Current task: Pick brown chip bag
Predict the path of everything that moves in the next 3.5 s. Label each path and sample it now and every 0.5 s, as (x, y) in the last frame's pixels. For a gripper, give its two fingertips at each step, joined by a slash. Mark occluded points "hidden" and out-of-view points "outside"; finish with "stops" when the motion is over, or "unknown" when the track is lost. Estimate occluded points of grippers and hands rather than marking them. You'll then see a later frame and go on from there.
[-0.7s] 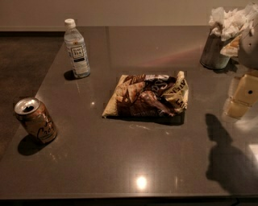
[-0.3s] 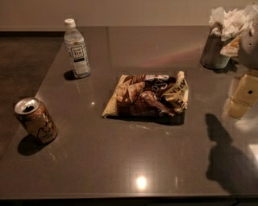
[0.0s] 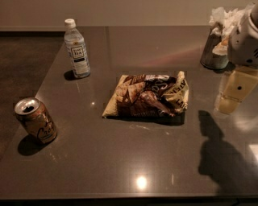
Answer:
brown chip bag: (148, 96) (148, 96) (148, 96) (148, 96) (148, 96) (149, 94) (152, 82) (149, 67)
robot gripper: (221, 115)/(223, 90) (182, 104)/(185, 81) (156, 104)/(159, 81) (141, 111)/(145, 86) (139, 111)/(141, 91) (139, 105)/(141, 93) (141, 87)/(143, 78) (138, 71)/(139, 63)

